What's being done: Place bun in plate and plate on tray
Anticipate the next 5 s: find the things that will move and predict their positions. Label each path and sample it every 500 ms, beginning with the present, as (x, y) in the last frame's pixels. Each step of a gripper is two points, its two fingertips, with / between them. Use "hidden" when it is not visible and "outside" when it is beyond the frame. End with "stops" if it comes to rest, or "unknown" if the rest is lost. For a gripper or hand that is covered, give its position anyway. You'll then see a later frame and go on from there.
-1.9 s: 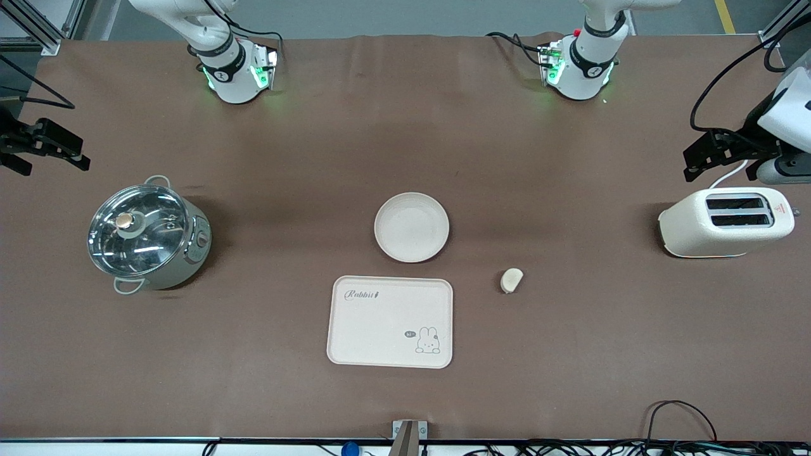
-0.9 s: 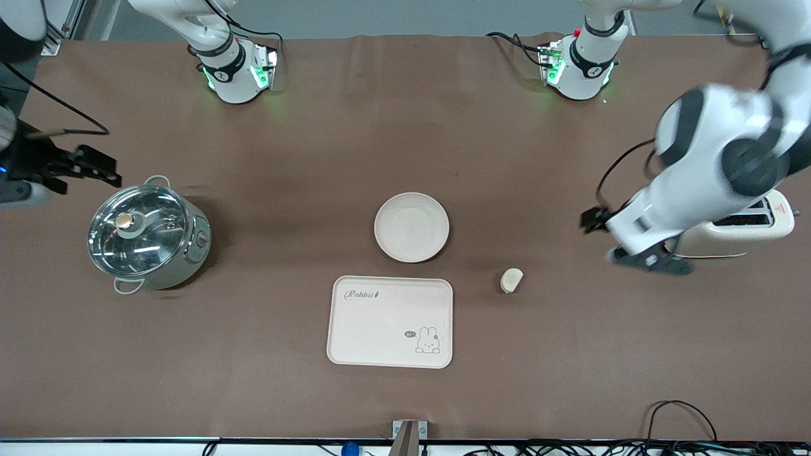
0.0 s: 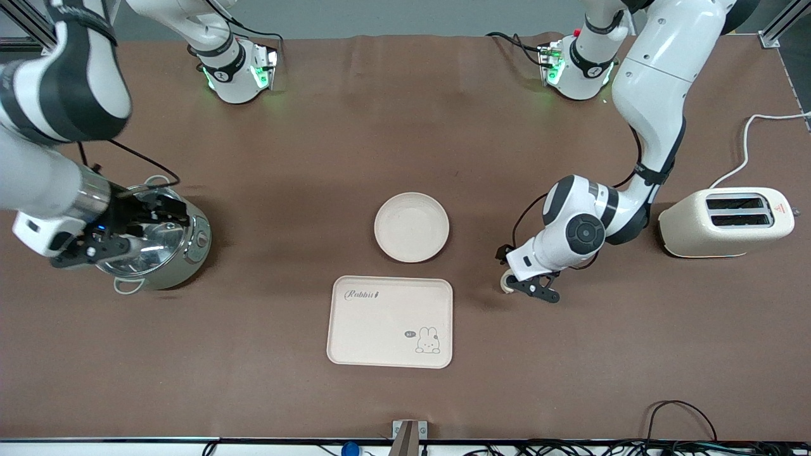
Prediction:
small white bun: (512, 280) (508, 281) (508, 285) hidden hidden hidden (414, 224) stops
robot's left gripper: (502, 262)/(532, 273) (502, 268)/(515, 273) (507, 272)/(508, 273) (444, 228)/(446, 228) (406, 216)/(416, 213) (430, 240)/(464, 232) (548, 257)/(591, 253) (636, 227)/(689, 229) (701, 166)/(760, 167) (701, 181)/(760, 186) (713, 184)/(770, 188)
robot's right gripper: (143, 232)/(186, 222) (201, 250)/(238, 239) (232, 255)/(267, 243) (251, 252)/(285, 240) (272, 250)/(304, 239) (314, 244)/(343, 236) (360, 233)/(382, 226) (371, 231)/(390, 226) (372, 236)/(387, 231) (375, 235)/(384, 233) (378, 234)/(380, 234)

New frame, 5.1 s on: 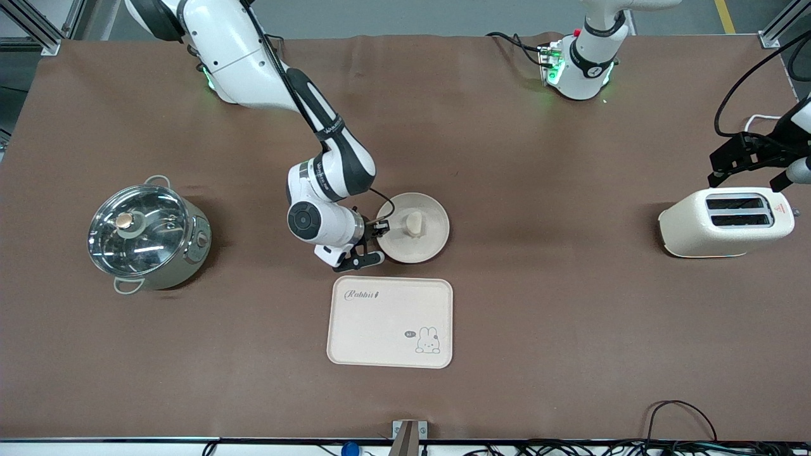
small white bun: (414, 224) (414, 227) (406, 236) (402, 266) (391, 305) (395, 317) stops
round cream plate: (412, 227) (411, 230) (402, 240) (398, 270) (388, 309) (391, 321) stops
robot's right gripper: (378, 234)/(380, 234) (378, 235)/(379, 235) (366, 242)/(367, 242) (360, 269)/(362, 269) (350, 303)/(351, 304) (355, 318)/(357, 318) (358, 317)/(360, 317) (346, 319)/(366, 320) (282, 315)/(315, 313) (170, 282)/(209, 276) (104, 211)/(150, 204)

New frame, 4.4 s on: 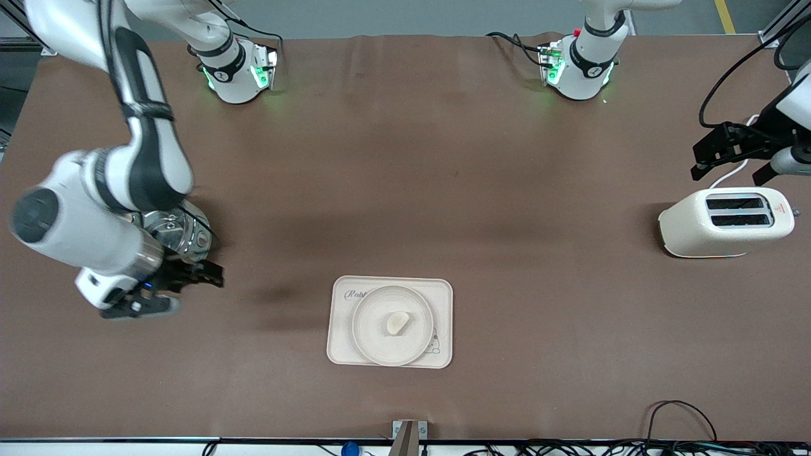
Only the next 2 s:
robot's right gripper: (180, 288)/(219, 283) (110, 218)/(155, 211) (71, 177)/(120, 170) (45, 162)/(95, 155) (37, 154)/(90, 147)

